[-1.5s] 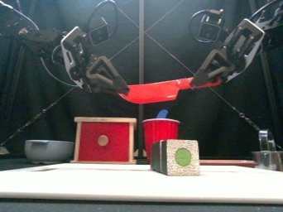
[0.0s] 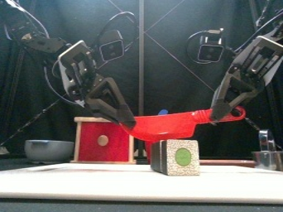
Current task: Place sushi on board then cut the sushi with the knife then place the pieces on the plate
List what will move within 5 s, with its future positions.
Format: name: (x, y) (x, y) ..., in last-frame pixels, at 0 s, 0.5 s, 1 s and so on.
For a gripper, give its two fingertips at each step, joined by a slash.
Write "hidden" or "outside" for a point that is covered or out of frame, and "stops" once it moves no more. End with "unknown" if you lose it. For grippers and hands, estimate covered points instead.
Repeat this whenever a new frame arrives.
red plastic knife: (178, 124) (177, 128) (178, 134) (179, 147) (179, 150) (177, 137) (176, 124) (176, 119) (177, 127) (177, 141) (177, 151)
left gripper: (134, 127)/(129, 125) (134, 130)/(129, 128) (133, 136)/(129, 133) (133, 147)/(129, 145) (133, 151)/(129, 148) (132, 138)/(128, 135) (131, 125)/(127, 123) (131, 122)/(127, 119) (130, 130)/(126, 127) (129, 143)/(125, 140) (127, 153)/(124, 149)
right gripper: (213, 121)/(212, 123) (211, 126)/(212, 128) (213, 133)/(213, 135) (213, 150)/(214, 151) (213, 154)/(214, 155) (211, 138)/(212, 140) (210, 122)/(210, 124) (210, 117)/(210, 119) (213, 125)/(213, 128) (215, 141)/(215, 143) (217, 153)/(216, 154)

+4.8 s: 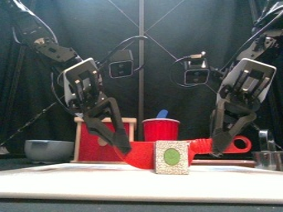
red plastic knife: (177, 152) (178, 151) (179, 127) (179, 112) (181, 117) (182, 123) (184, 132) (186, 133) (187, 126) (187, 112) (174, 86)
left gripper: (128, 153)/(124, 150) (127, 152)/(123, 148) (128, 125)/(124, 122) (129, 112)/(125, 109) (129, 119)/(125, 116) (129, 125)/(125, 122) (128, 133)/(124, 129) (128, 133)/(124, 130) (127, 126)/(123, 123) (129, 111)/(124, 109) (138, 84)/(131, 84)
right gripper: (216, 153)/(215, 155) (218, 152)/(216, 154) (218, 132)/(216, 134) (221, 114)/(218, 117) (224, 116)/(221, 119) (226, 122)/(223, 125) (228, 133)/(225, 136) (231, 135)/(228, 138) (235, 128)/(231, 131) (234, 114)/(230, 117) (209, 88)/(207, 91)

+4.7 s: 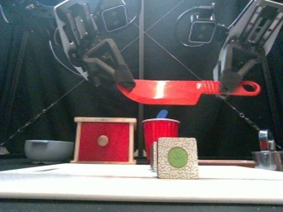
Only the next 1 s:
red plastic knife: (183, 91) (168, 82) (177, 83)
left gripper: (133, 89)/(128, 88) (142, 81)/(134, 81) (145, 71)/(123, 81)
right gripper: (224, 93)/(222, 96) (198, 84)/(197, 86) (208, 86)/(207, 89)

